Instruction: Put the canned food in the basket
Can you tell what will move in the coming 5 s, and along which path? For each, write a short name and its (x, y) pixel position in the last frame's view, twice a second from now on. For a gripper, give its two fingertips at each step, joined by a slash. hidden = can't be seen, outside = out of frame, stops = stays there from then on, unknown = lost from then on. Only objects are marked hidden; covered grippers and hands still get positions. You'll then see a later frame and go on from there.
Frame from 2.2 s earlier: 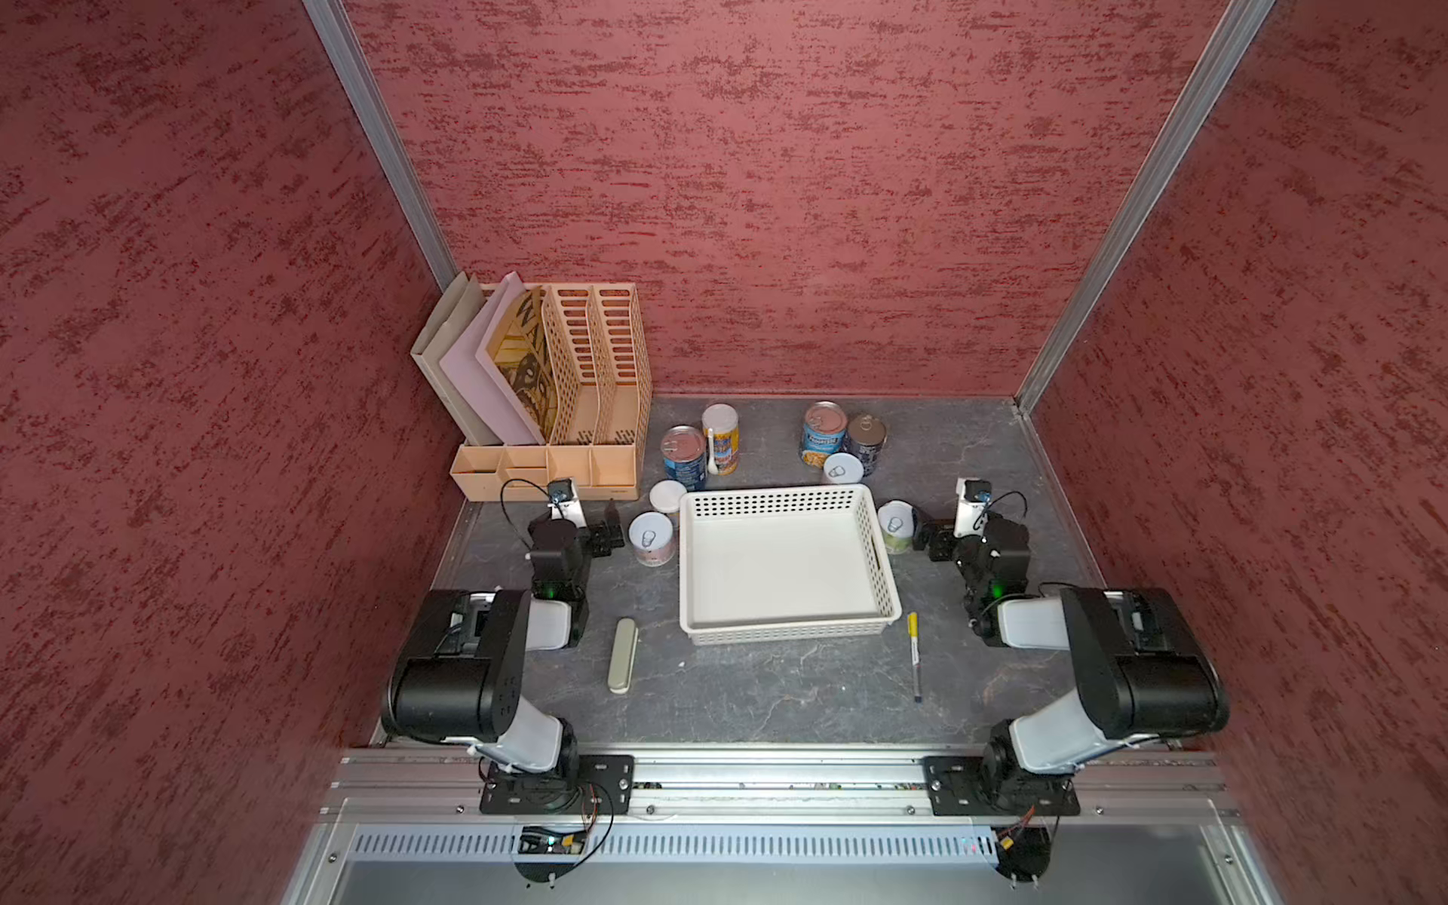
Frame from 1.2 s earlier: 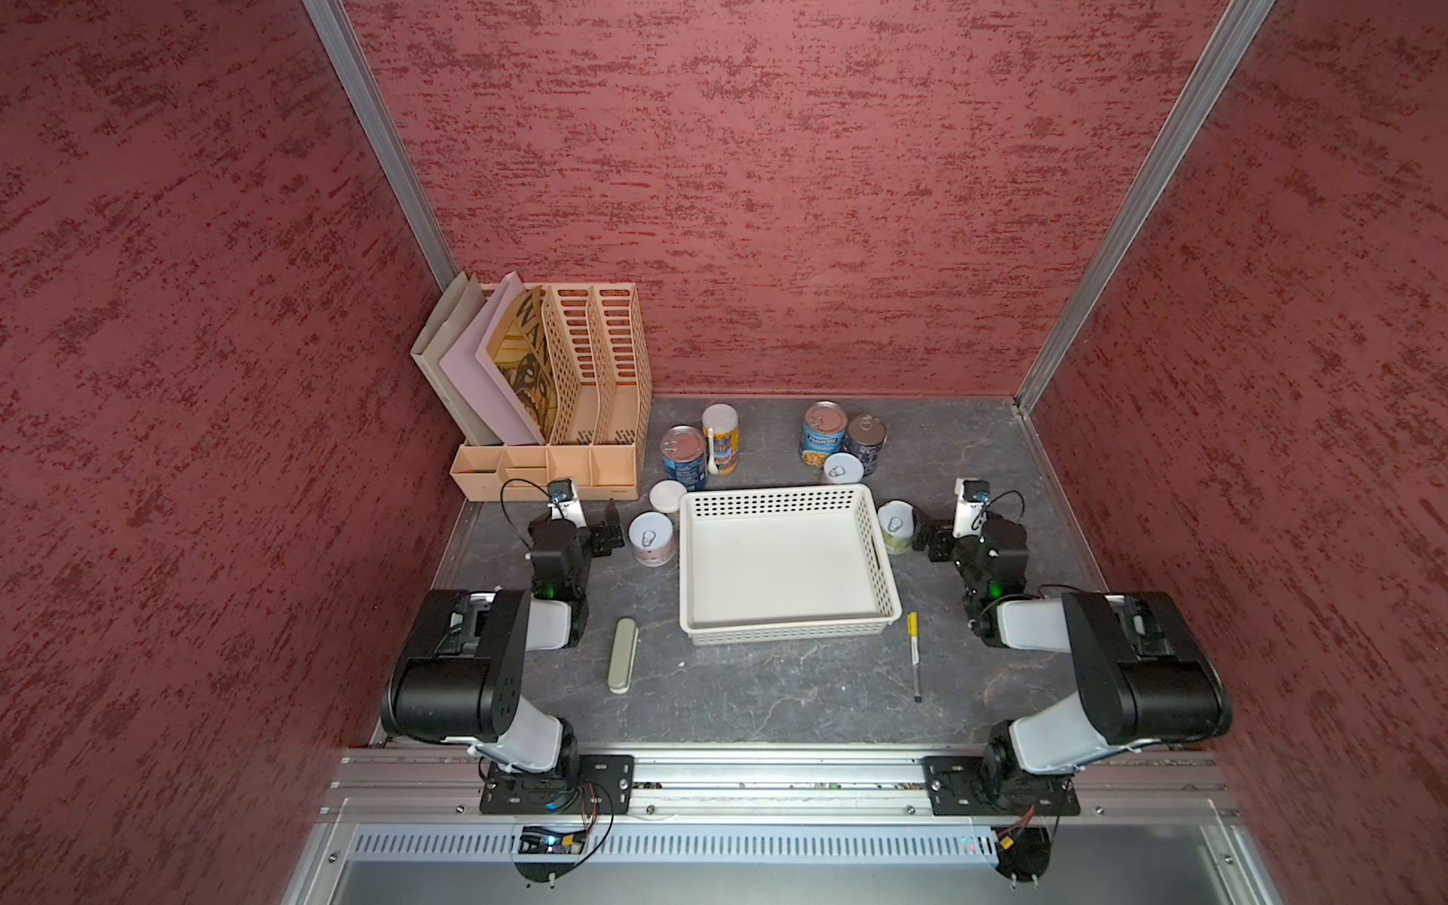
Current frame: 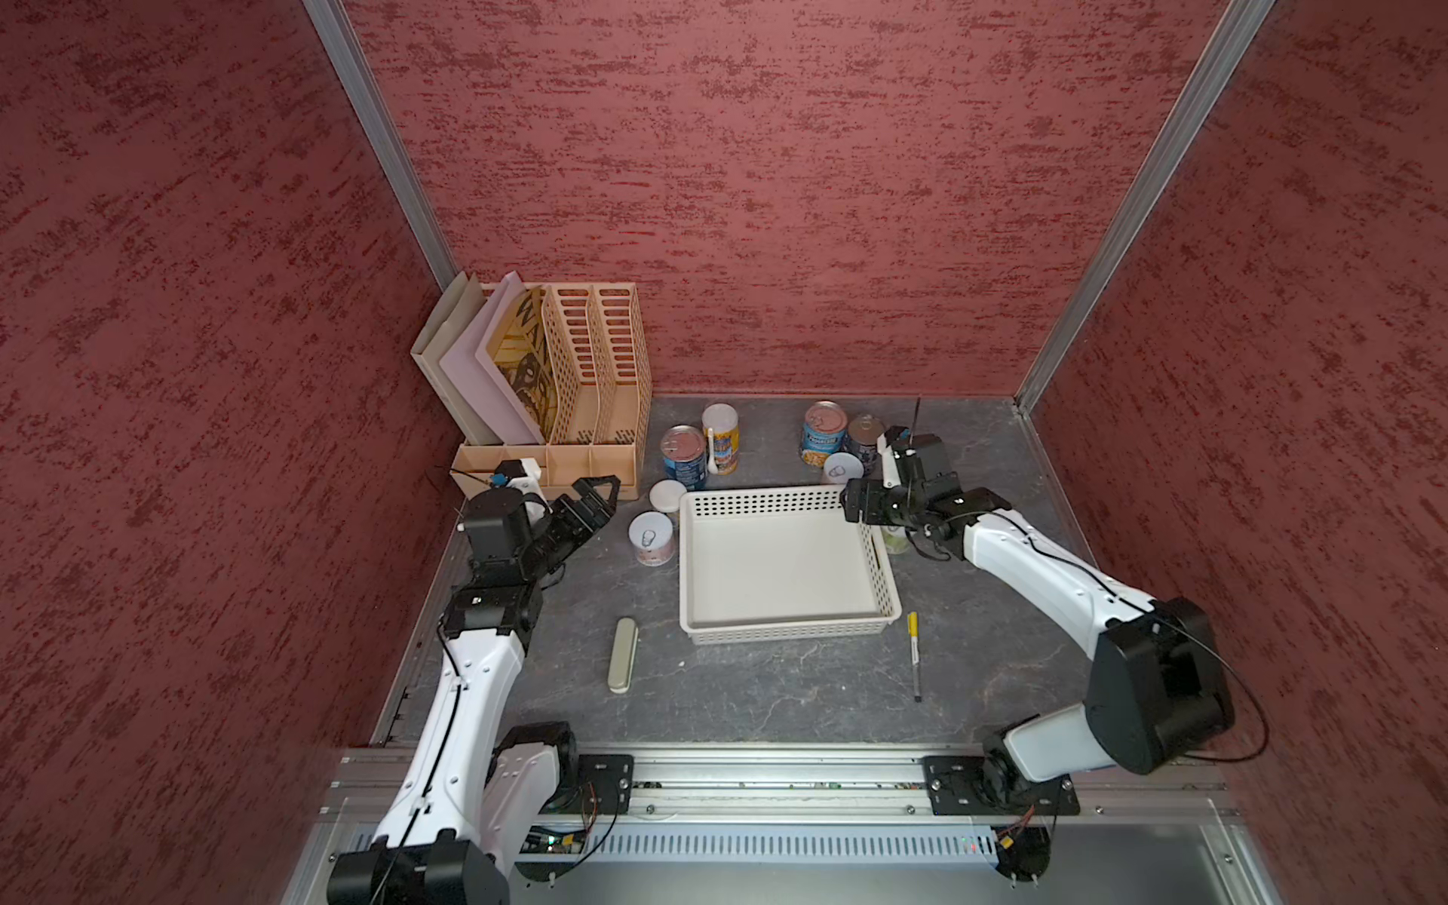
white plastic basket: (785, 563) (781, 567) (775, 571) (770, 586) (771, 613) stops
robot's right gripper: (842, 496)/(889, 498) (845, 511)/(871, 511) (854, 511)/(859, 511) (858, 528)/(863, 529) (866, 568)/(870, 569) (856, 572)/(881, 576) (859, 470)/(912, 482) (848, 451)/(898, 455) (854, 434)/(901, 437) stops

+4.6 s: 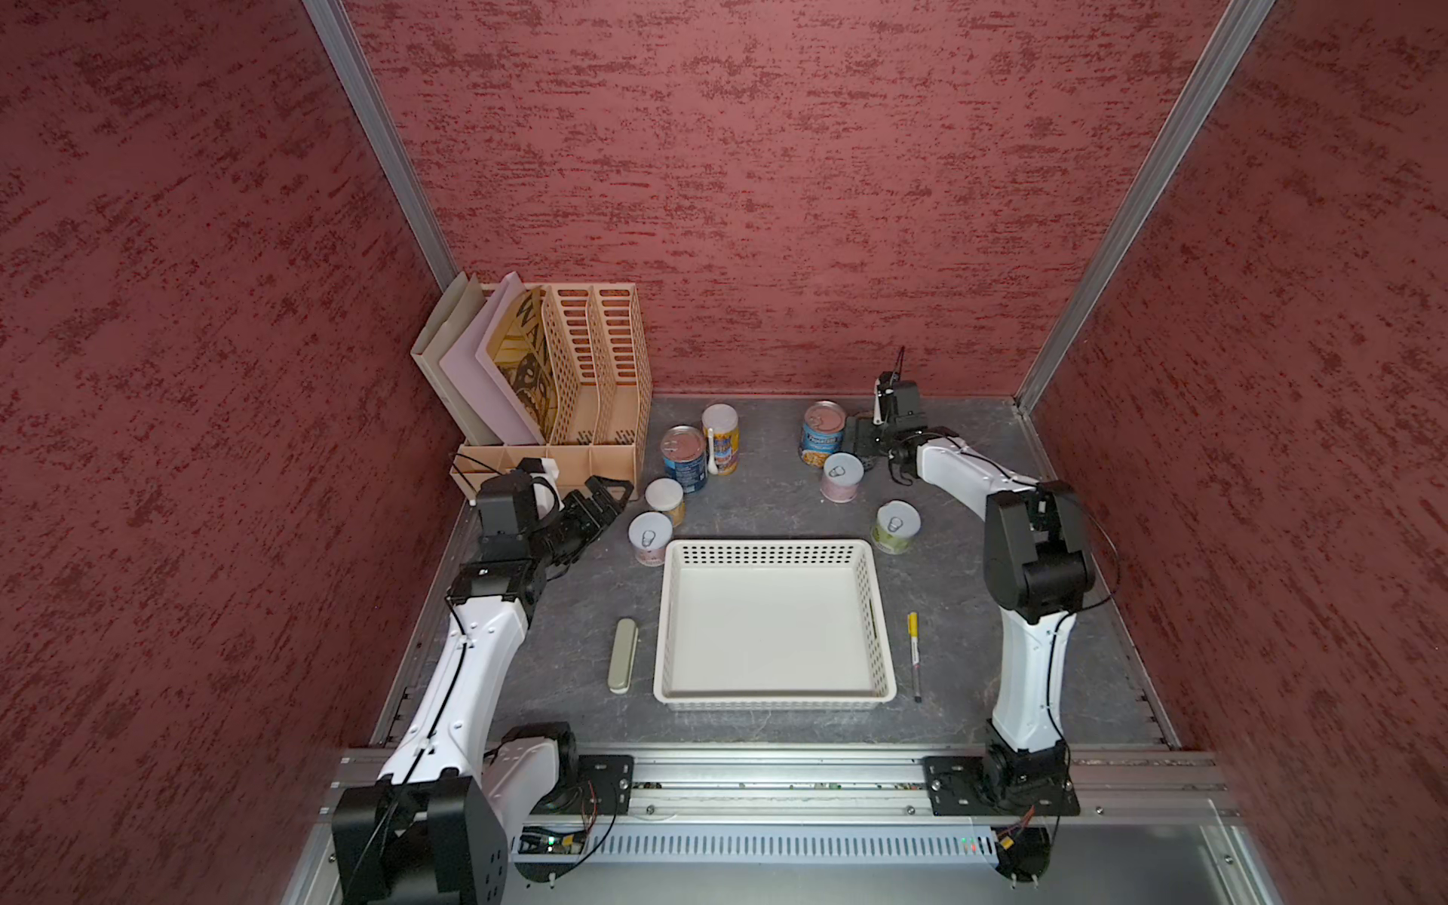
dark-labelled can: (864, 443) (869, 443) (872, 443) (875, 446) (878, 451) (884, 450) (877, 463) (860, 507) (843, 547) (833, 560) (829, 565)
robot's right gripper: (853, 429)/(897, 431) (859, 426)/(904, 431) (857, 414)/(902, 418) (860, 420)/(894, 424) (867, 431)/(902, 437) (874, 418)/(911, 426) (856, 424)/(898, 429) (841, 484)/(884, 480) (820, 529)/(862, 520) (808, 542)/(849, 531) (803, 547)/(843, 536)

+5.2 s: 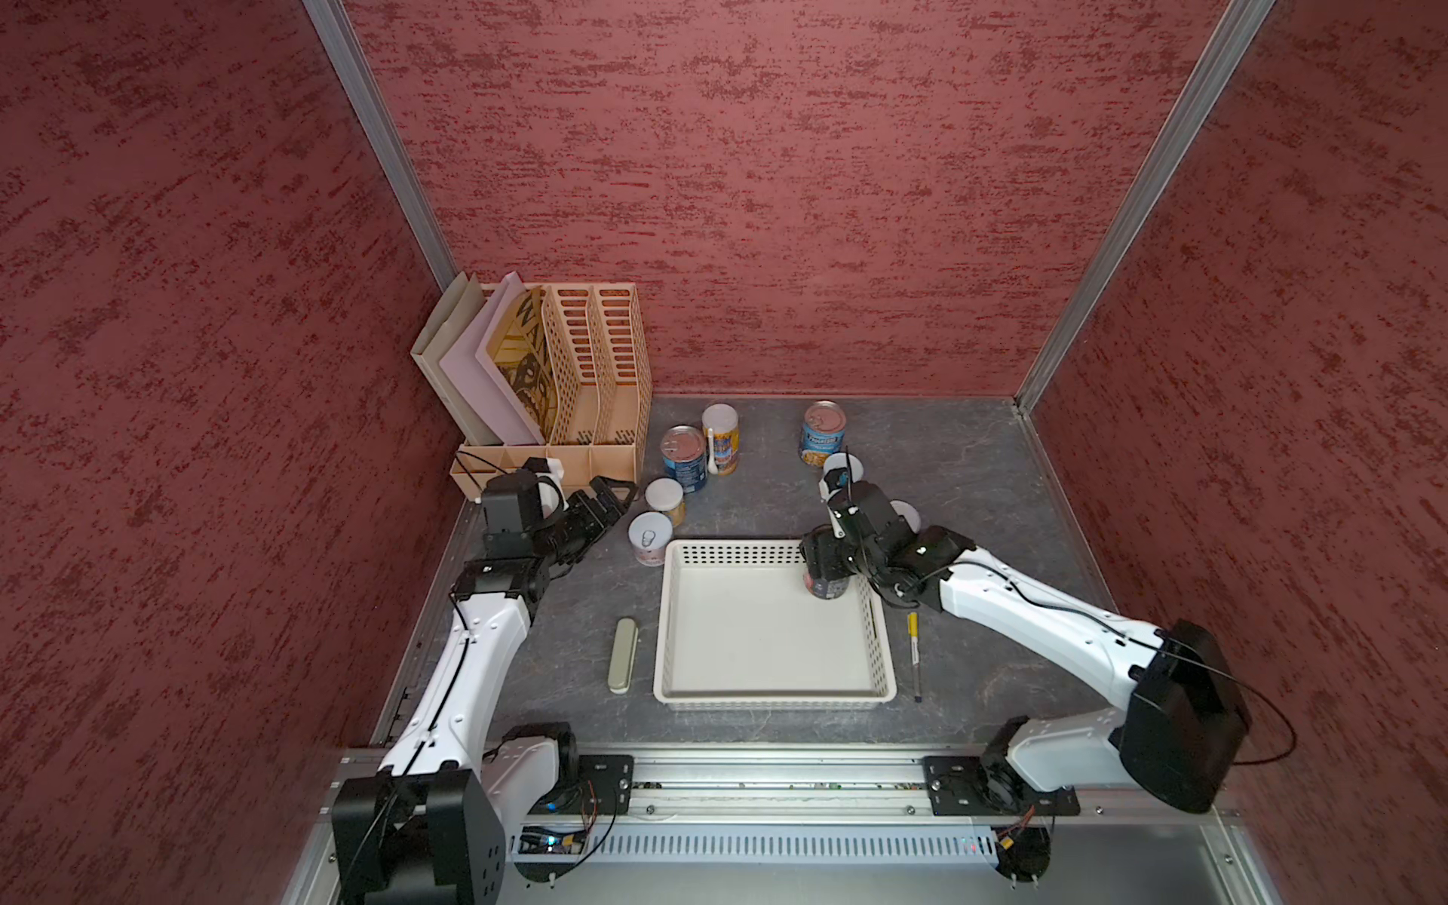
robot's left gripper: (605, 519)/(636, 487) (606, 519)/(637, 488) (607, 519)/(638, 488) (607, 519)/(638, 488) (607, 519)/(638, 488) (608, 519)/(639, 488) (650, 509)/(691, 489) (676, 469)/(724, 459) (695, 410)/(744, 415) stops
robot's right gripper: (802, 547)/(842, 537) (801, 551)/(840, 540) (806, 550)/(846, 539) (802, 545)/(854, 532) (812, 539)/(850, 530) (813, 535)/(851, 526) (805, 522)/(859, 511) (817, 512)/(873, 503) (824, 511)/(878, 504) (816, 517)/(869, 509) (808, 523)/(861, 515)

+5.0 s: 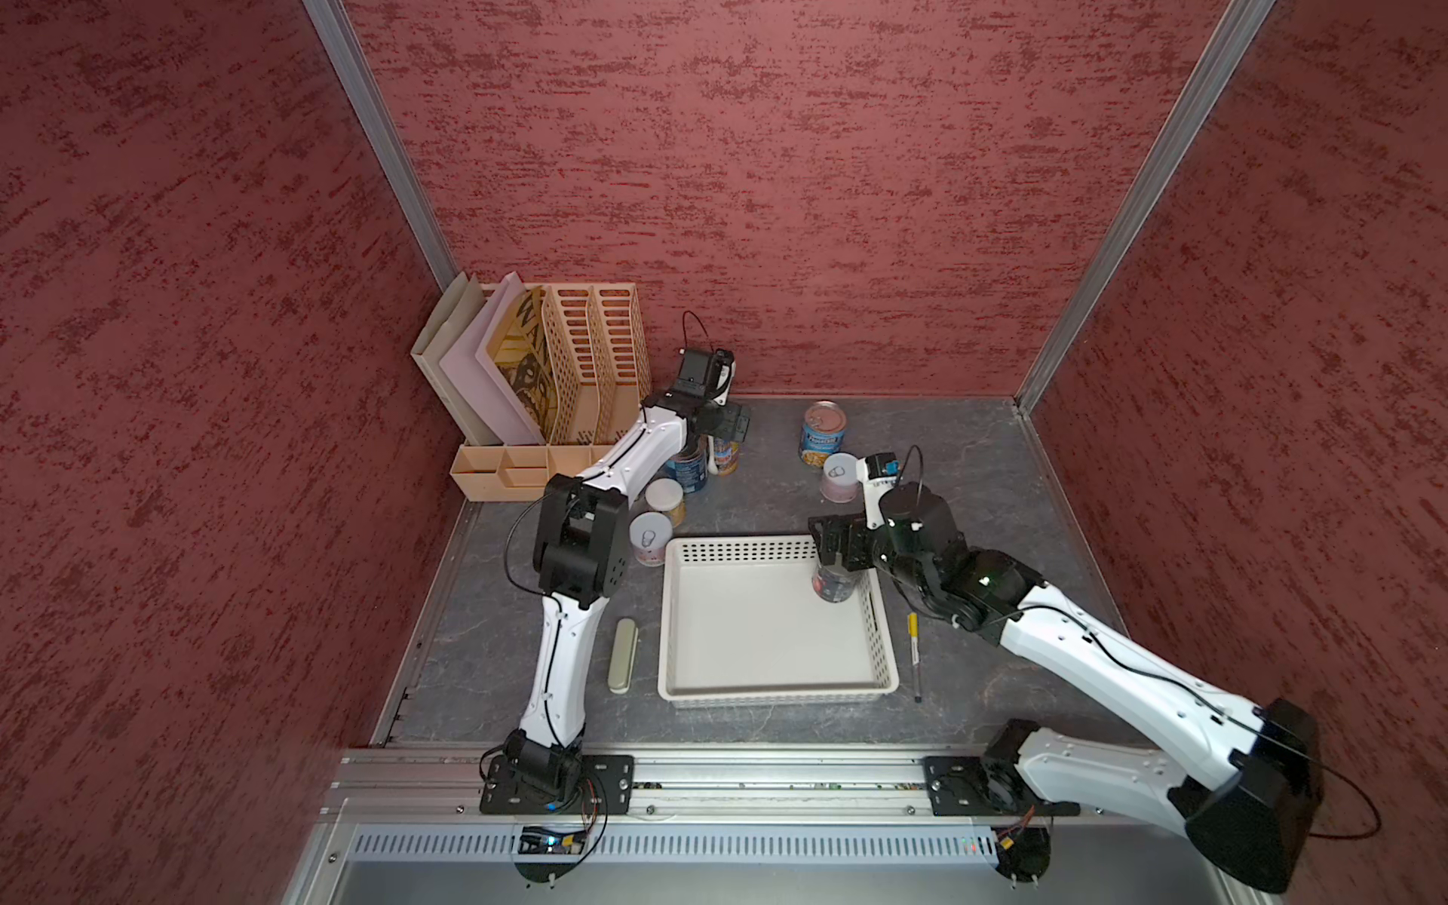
tall yellow can with white lid: (722, 439) (723, 440) (729, 447) (740, 458) (745, 465) (763, 502) (728, 563) (720, 568) (714, 568) stops
robot's left gripper: (703, 409)/(745, 421) (711, 415)/(740, 423) (714, 416)/(744, 425) (736, 430)/(768, 441) (737, 421)/(774, 428) (740, 466)/(783, 478) (707, 529)/(748, 543) (704, 539)/(743, 553) (692, 538)/(731, 547) (681, 544)/(719, 550) (681, 541)/(719, 545)

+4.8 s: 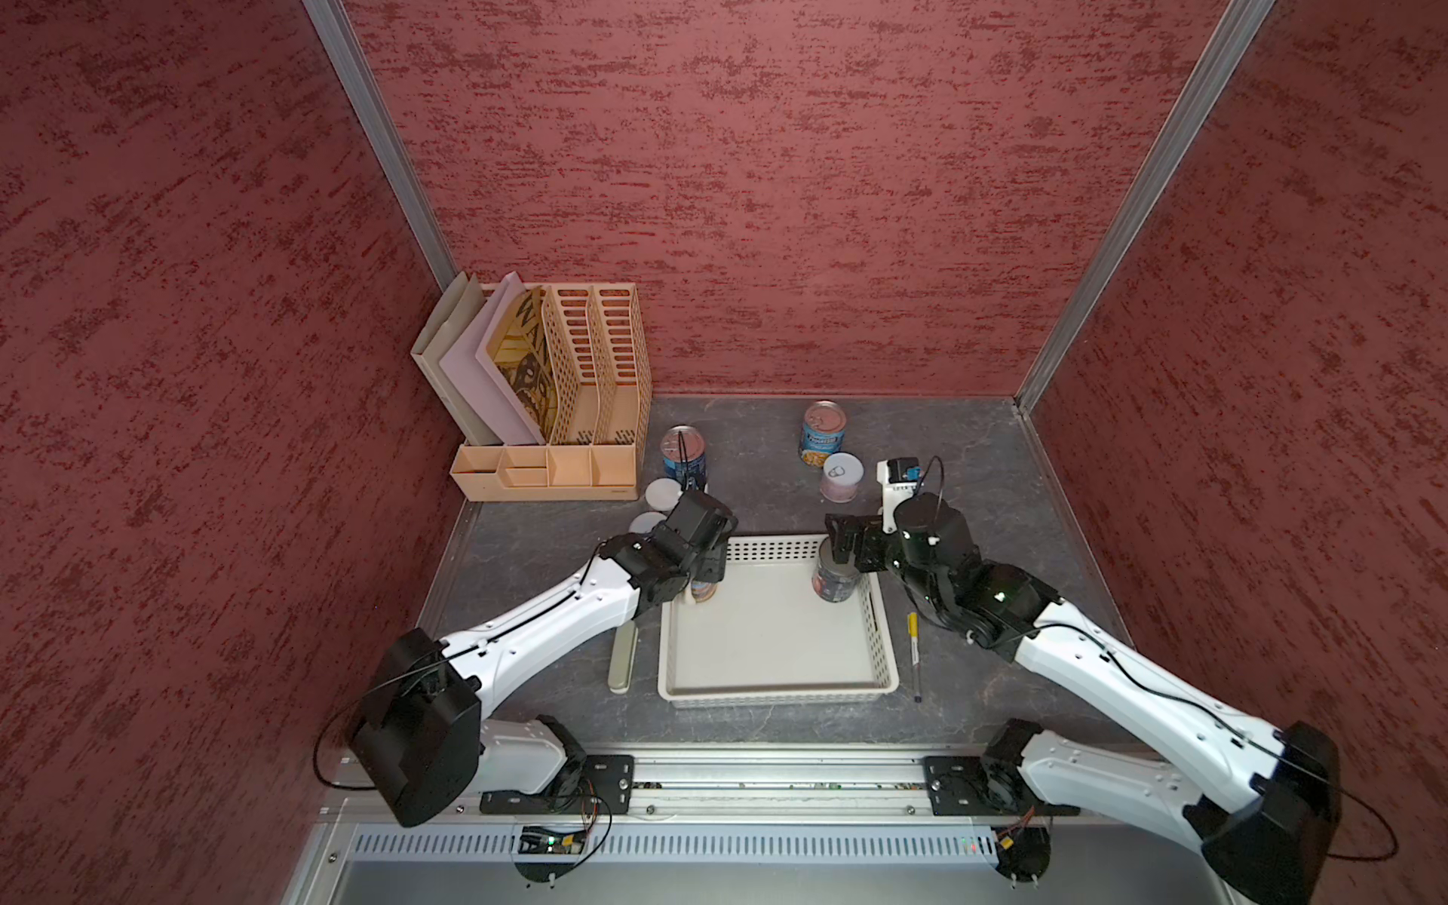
robot's left gripper: (679, 541)/(717, 546) (682, 539)/(720, 543) (674, 534)/(728, 540) (675, 524)/(732, 529) (663, 518)/(723, 524) (639, 515)/(700, 517) (601, 527)/(653, 516) (587, 538)/(635, 518) (570, 545)/(616, 514) (563, 550)/(609, 517) (560, 552)/(604, 517)
robot's right gripper: (825, 519)/(880, 514) (825, 519)/(880, 514) (825, 519)/(880, 514) (825, 519)/(880, 514) (824, 520)/(879, 514) (816, 513)/(870, 508) (801, 463)/(854, 464) (790, 460)/(841, 460) (812, 435)/(860, 439) (810, 424)/(856, 428) (800, 412)/(844, 414)

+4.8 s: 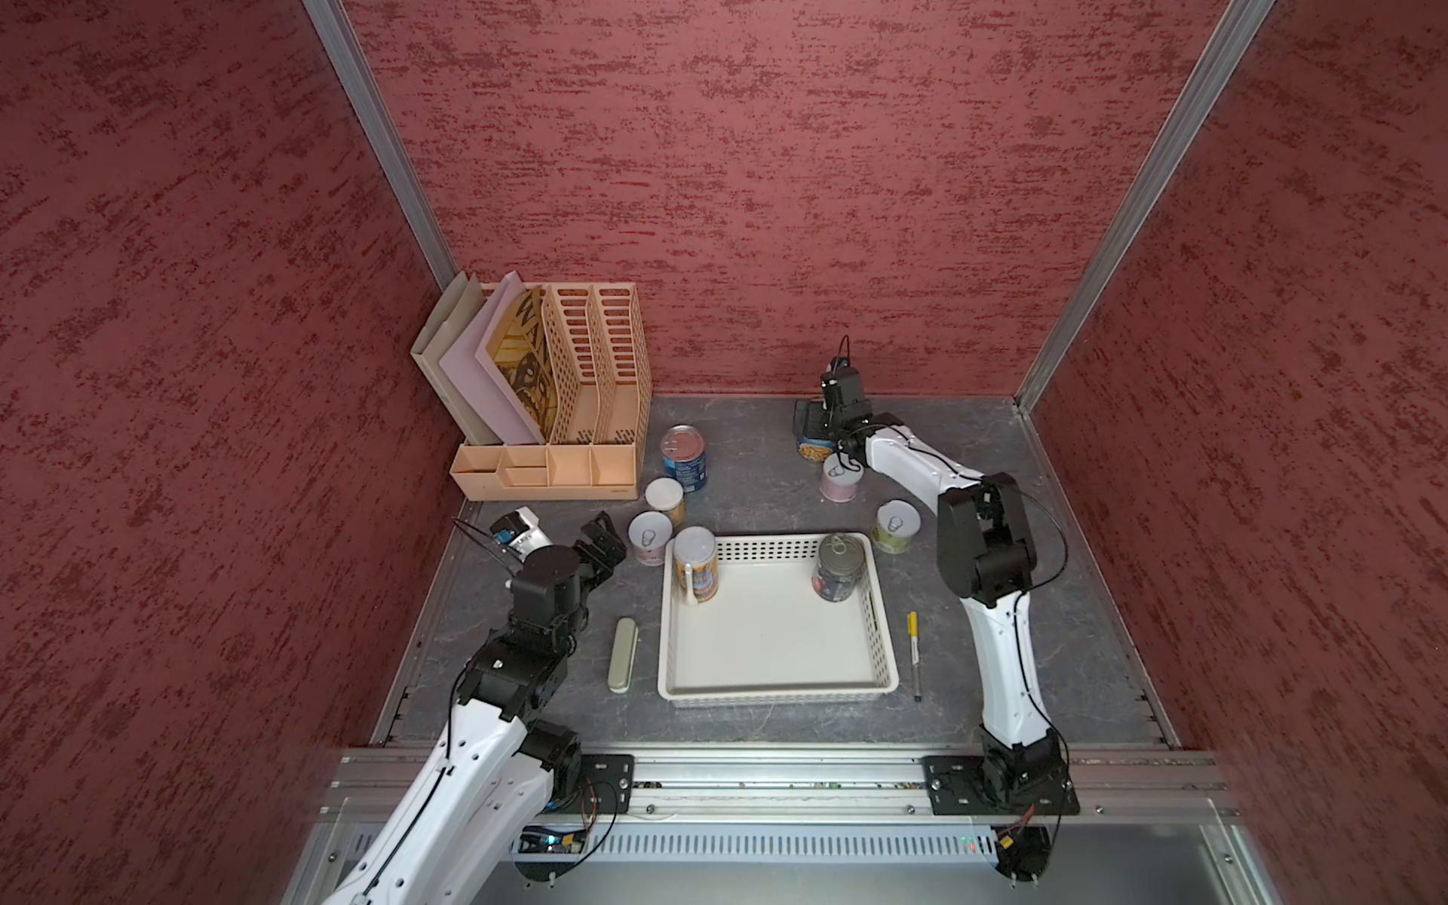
light blue soup can: (819, 430) (819, 430) (819, 431) (820, 437) (828, 442) (835, 440) (835, 441) (831, 496) (811, 561) (812, 574) (821, 594)
robot's left gripper: (561, 551)/(606, 516) (559, 556)/(602, 520) (558, 560)/(600, 521) (559, 565)/(598, 524) (562, 561)/(602, 517) (577, 547)/(619, 508) (573, 552)/(615, 514) (582, 548)/(621, 512) stops
robot's right gripper: (802, 411)/(847, 414) (799, 410)/(843, 412) (802, 410)/(842, 411) (806, 415)/(846, 415) (815, 425)/(856, 425) (817, 411)/(861, 411) (813, 416)/(865, 411) (798, 489)/(850, 472) (779, 545)/(828, 518) (782, 572)/(829, 546) (789, 591)/(836, 568)

